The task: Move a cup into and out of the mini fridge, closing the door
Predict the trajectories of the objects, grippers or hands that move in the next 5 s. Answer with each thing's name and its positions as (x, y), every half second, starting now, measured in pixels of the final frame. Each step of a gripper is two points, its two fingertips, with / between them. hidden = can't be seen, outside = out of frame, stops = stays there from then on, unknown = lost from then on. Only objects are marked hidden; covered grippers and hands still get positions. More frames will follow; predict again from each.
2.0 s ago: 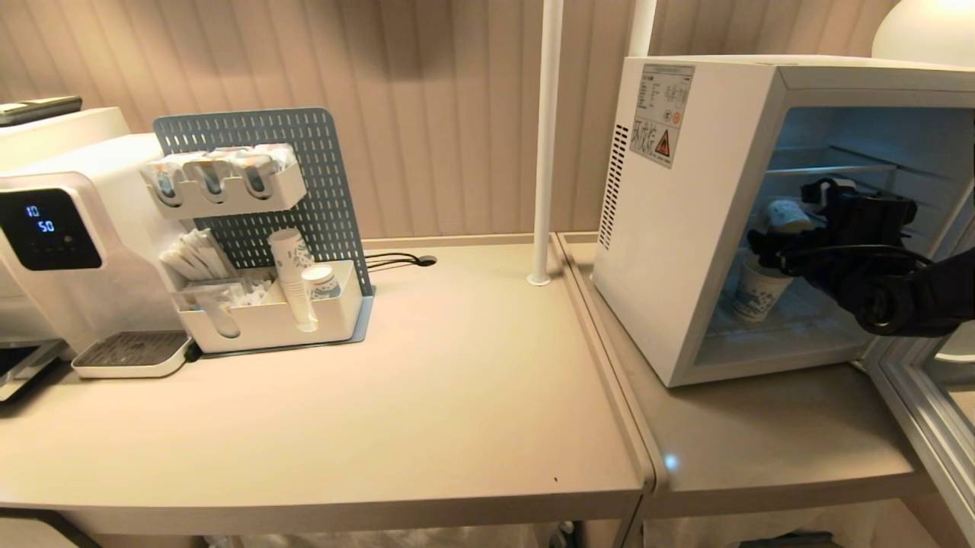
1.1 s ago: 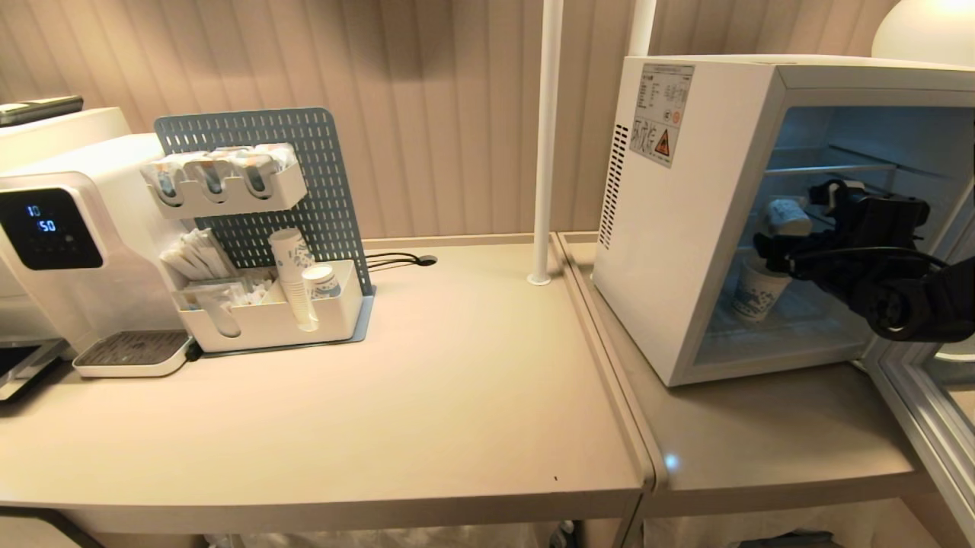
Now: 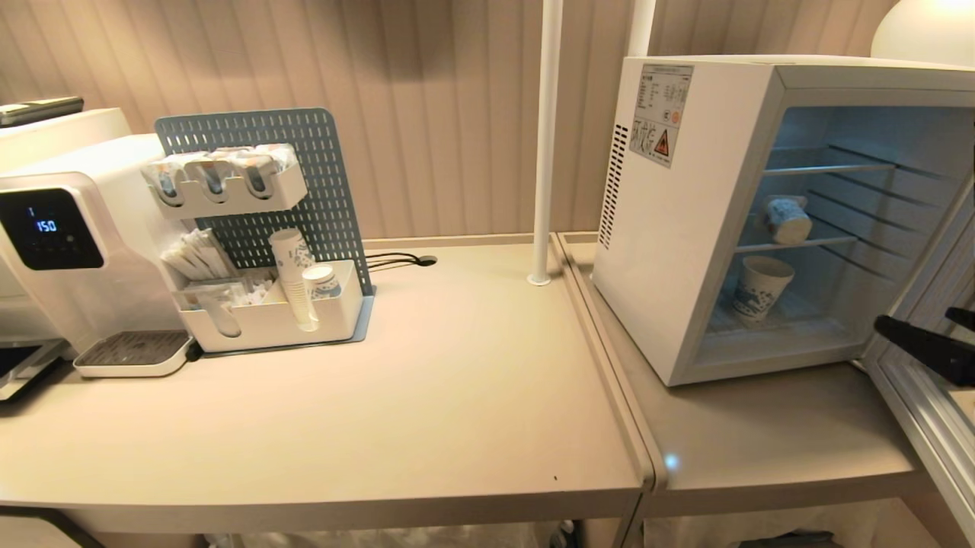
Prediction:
mini fridge door with glass window: (945, 358) (945, 358) (945, 358) (945, 358) (945, 358) (945, 358) (945, 358) (942, 346) (927, 295) (907, 285) (870, 280)
white paper cup with blue print: (760, 288) (760, 288) (760, 288) (760, 288) (760, 288) (760, 288) (760, 288) (754, 283) (728, 261) (707, 257) (660, 257)
robot's right gripper: (875, 323)/(954, 307) outside outside stops

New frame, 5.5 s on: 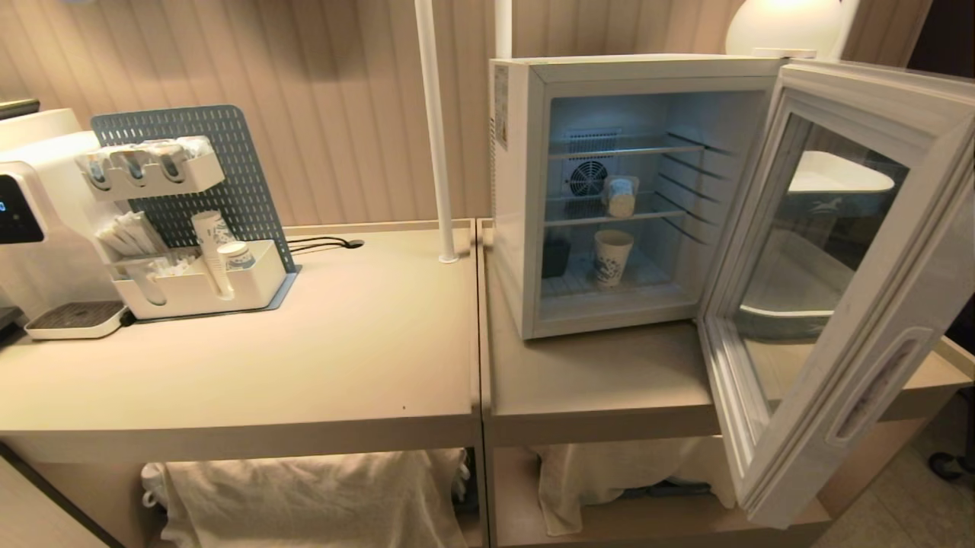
mini fridge door with glass window: (830, 274) (747, 275) (658, 277) (663, 277) (667, 277) (638, 270) (587, 258) (544, 236) (526, 216) stops
white paper cup with blue print: (611, 257) (562, 259) (516, 260) stops
robot's right gripper: outside outside outside outside (867, 304)/(869, 304) (704, 282)/(705, 282) (635, 280)/(635, 280) (585, 241)/(586, 241) (540, 243)/(541, 242) (595, 253)/(596, 253) outside

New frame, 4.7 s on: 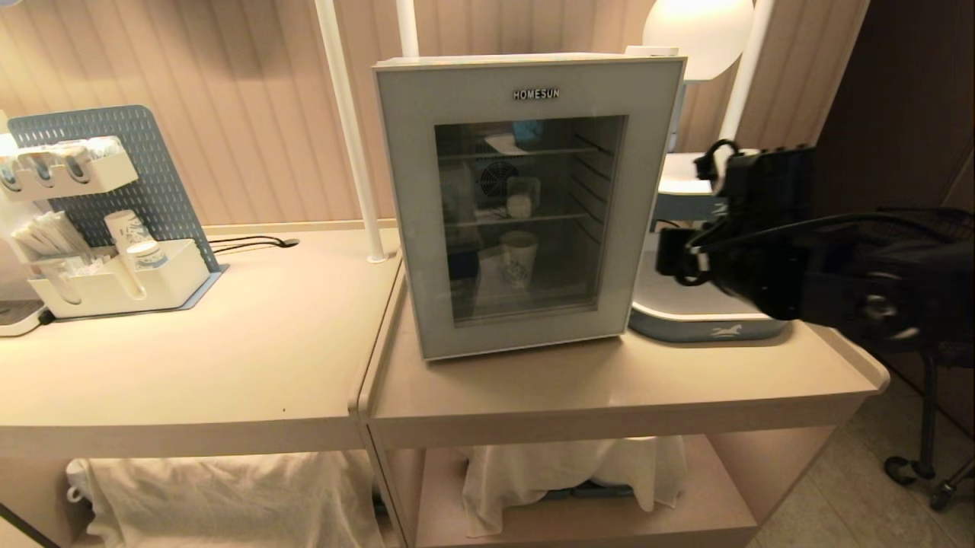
mini fridge door with glass window: (527, 215) (527, 215) (527, 216) (527, 216) (527, 216) (528, 216) (529, 216) (530, 216) (532, 225) (537, 235) (538, 234)
robot's right gripper: (678, 237)/(680, 237) outside stops

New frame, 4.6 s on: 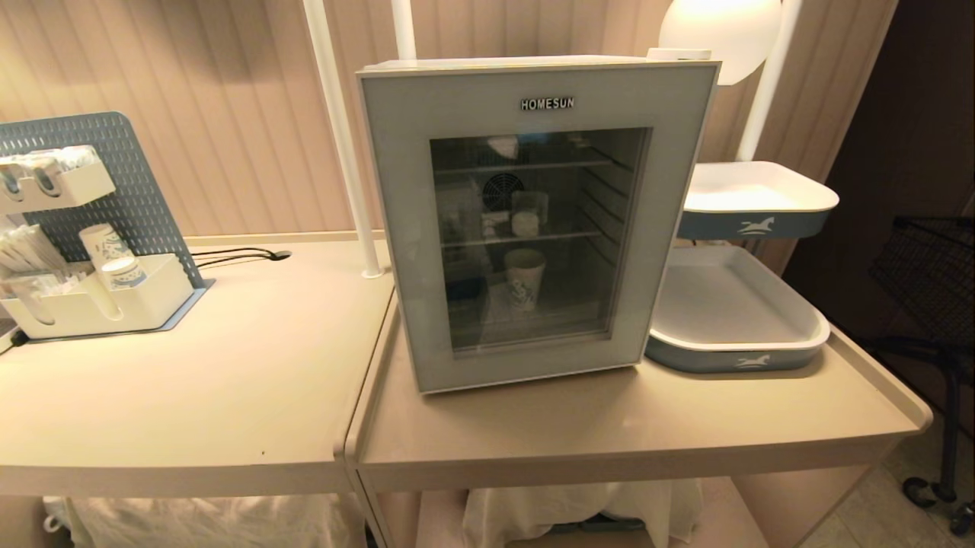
mini fridge door with glass window: (538, 234) (538, 234) (538, 234) (538, 234) (538, 234) (538, 234) (538, 234) (543, 242) (567, 263) (621, 304) (756, 319)
robot's left gripper: outside outside (192, 206)/(226, 196) (320, 207)/(326, 212) (368, 242)/(374, 249) (387, 259)/(394, 269) (408, 270)/(417, 281) (414, 282)/(427, 299) (421, 315)/(413, 350) (475, 401)/(428, 546) (407, 329)/(415, 401)

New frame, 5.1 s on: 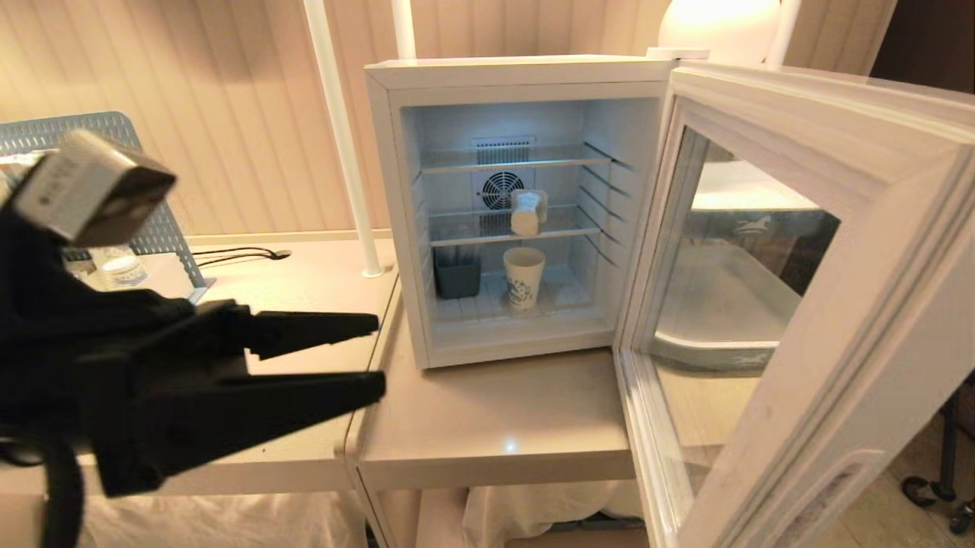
mini fridge door with glass window: (777, 320) (805, 313) (806, 312) (804, 312) (804, 312) (802, 308) (791, 291) (780, 273) (786, 260) (817, 256) (848, 253)
white paper cup with blue print: (524, 279) (524, 279) (524, 279) (524, 279) (524, 279) (525, 276) (533, 266) (540, 255) (558, 249) (593, 250) (627, 251)
robot's left gripper: (384, 315)/(394, 374) (28, 324)/(76, 309) outside outside outside outside stops

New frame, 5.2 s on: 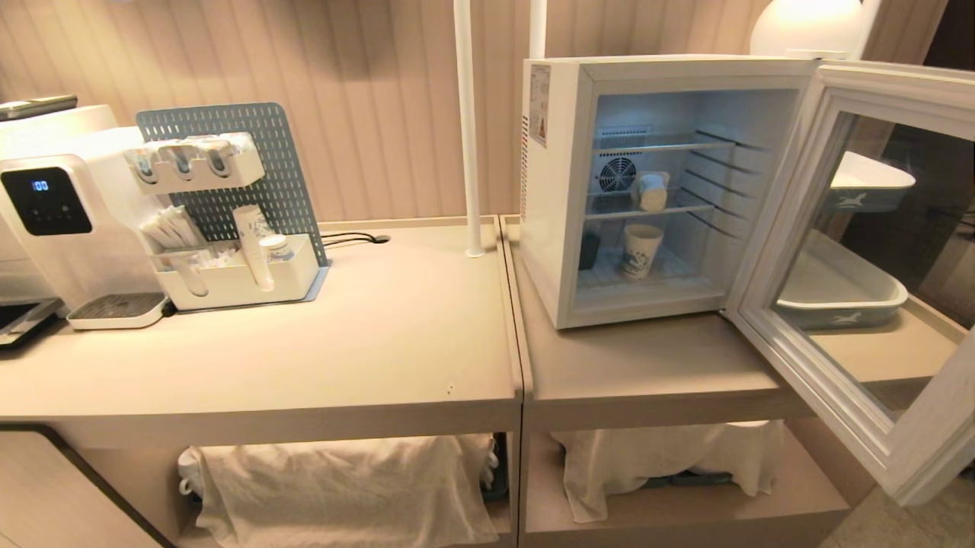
mini fridge door with glass window: (861, 251) (886, 283) (898, 294) (907, 301) stops
white paper cup with blue print: (641, 251) (660, 277) (669, 286) (675, 290) stops
robot's right gripper: outside outside outside outside (710, 252)/(730, 248) (670, 234)/(718, 225) (669, 242)/(732, 229) (674, 228)/(742, 216) (659, 223)/(723, 213) stops

